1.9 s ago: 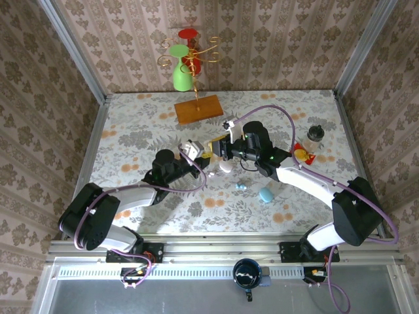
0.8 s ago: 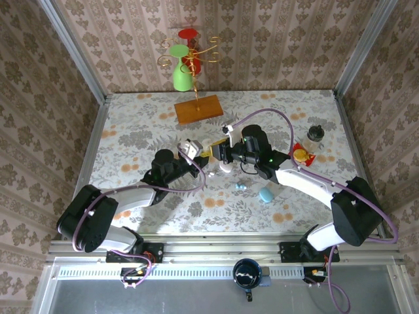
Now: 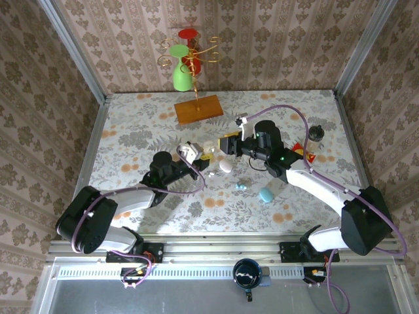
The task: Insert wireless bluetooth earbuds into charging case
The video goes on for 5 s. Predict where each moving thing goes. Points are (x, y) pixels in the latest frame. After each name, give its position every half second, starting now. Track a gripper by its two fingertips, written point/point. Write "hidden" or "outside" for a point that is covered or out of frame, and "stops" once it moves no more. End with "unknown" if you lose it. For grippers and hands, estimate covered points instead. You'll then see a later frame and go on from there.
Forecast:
round white charging case: (209, 147) (209, 147) (209, 147) (208, 146) (207, 146) (208, 146) (206, 150) (203, 151) (202, 150) (202, 152) (205, 157)
white earbud: (212, 150) (212, 150) (211, 149) (210, 149) (209, 148) (211, 149) (209, 152) (206, 154) (205, 153) (205, 154) hidden
robot's left gripper: (209, 151)/(211, 154) (209, 150)/(211, 153) (209, 150)/(211, 153) (208, 150)/(211, 153) (208, 150)/(210, 153) (208, 150)/(211, 153) (206, 154)/(209, 157) (203, 155)/(205, 158) stops
robot's right gripper: (218, 139)/(224, 136) (217, 144)/(223, 141) (214, 148)/(220, 145) (210, 152)/(216, 149) (204, 152)/(213, 147) (212, 152)/(222, 145) (209, 135)/(222, 131) (205, 144)/(219, 141) (212, 151)/(225, 148) (198, 138)/(211, 136) (207, 151)/(219, 147)

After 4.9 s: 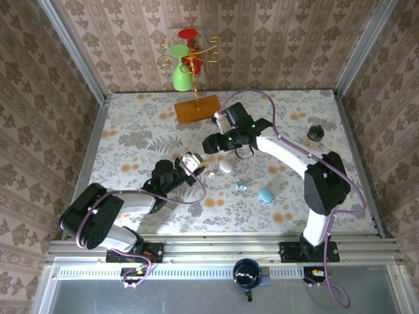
round white charging case: (204, 156) (211, 160) (214, 162) (214, 161) (219, 151) (239, 144) (248, 146) stops
robot's left gripper: (202, 157)/(204, 160) (209, 160)/(212, 163) (213, 163)/(215, 166) (213, 162)/(215, 166) (193, 143)/(207, 155) (175, 138)/(195, 144) (174, 142)/(194, 148) (172, 144)/(192, 150) (173, 146)/(192, 151) (177, 147)/(196, 154) (176, 147)/(195, 153)
robot's right gripper: (204, 148)/(216, 144) (223, 164)/(232, 150) (219, 168)/(220, 151) (215, 163)/(215, 158) (218, 151)/(219, 147) (241, 135)/(244, 135) (247, 147)/(250, 148) (246, 140)/(258, 143) (259, 162)/(275, 163) (257, 188)/(275, 188) (253, 193)/(268, 192)

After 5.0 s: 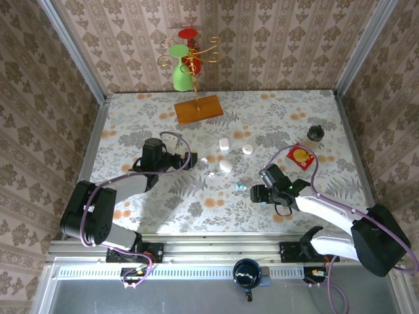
light blue charging case: (266, 195) hidden hidden hidden (242, 169) (233, 169) (225, 172) (223, 179) stops
robot's left gripper: (176, 147)/(195, 153) (176, 146)/(194, 152) (176, 147)/(194, 153) (176, 145)/(195, 150) (180, 142)/(199, 152) (209, 157)/(218, 177) (219, 172)/(220, 188) (222, 177)/(222, 190) stops
robot's right gripper: (253, 193)/(268, 192) (257, 197)/(269, 196) (258, 198)/(269, 198) (258, 198)/(266, 197) (245, 178)/(252, 175) (232, 174)/(236, 167) (225, 179)/(226, 172) (225, 186)/(226, 179) stops

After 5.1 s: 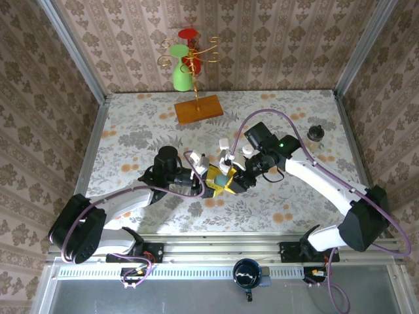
robot's left gripper: (224, 177)/(223, 188) (224, 177)/(223, 189) (224, 177)/(223, 189) (223, 177)/(223, 188) (223, 178)/(223, 187) (223, 177)/(223, 186) (224, 176)/(223, 187) (224, 176)/(223, 187) (224, 176)/(223, 186) (223, 177)/(223, 184) (222, 172)/(222, 179)
robot's right gripper: (225, 188)/(226, 180) (226, 187)/(226, 179) (225, 187)/(225, 179) (224, 186)/(225, 179) (224, 185)/(225, 178) (225, 186)/(225, 178) (225, 187)/(226, 179) (225, 185)/(226, 178) (225, 185)/(226, 178) (225, 185)/(226, 177) (227, 176)/(232, 164)

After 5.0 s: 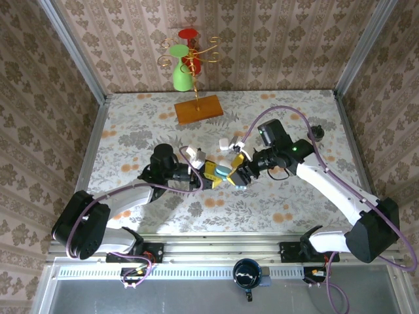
light blue charging case: (223, 173) (216, 171) (212, 167) (210, 164) (210, 163) (209, 162) (209, 162) (211, 158) stops
robot's left gripper: (222, 172)/(222, 179) (214, 171)/(215, 178) (208, 163)/(211, 170) (209, 161)/(211, 168) (209, 161)/(211, 168) (209, 164)/(211, 171) (209, 163)/(211, 170) (211, 161)/(212, 167) stops
robot's right gripper: (227, 176)/(231, 164) (228, 165)/(233, 153) (222, 164)/(230, 150) (214, 168)/(222, 152) (215, 161)/(223, 146) (213, 153)/(222, 140) (212, 156)/(220, 143) (222, 152)/(231, 140) (242, 157)/(254, 155) (231, 170)/(242, 169) (230, 177)/(241, 176)

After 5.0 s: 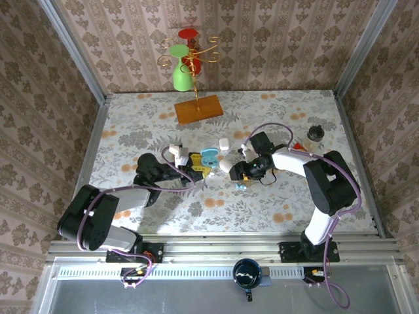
light blue earbud: (243, 187) (243, 187) hidden hidden (243, 187) hidden hidden (221, 163) (218, 164) stops
robot's right gripper: (230, 177)/(241, 177) (233, 185)/(242, 185) (234, 189)/(240, 189) (236, 189)/(240, 190) (239, 186)/(242, 186) (254, 174)/(257, 173) (241, 159)/(244, 158) (221, 161)/(223, 159) (219, 162)/(221, 160) stops

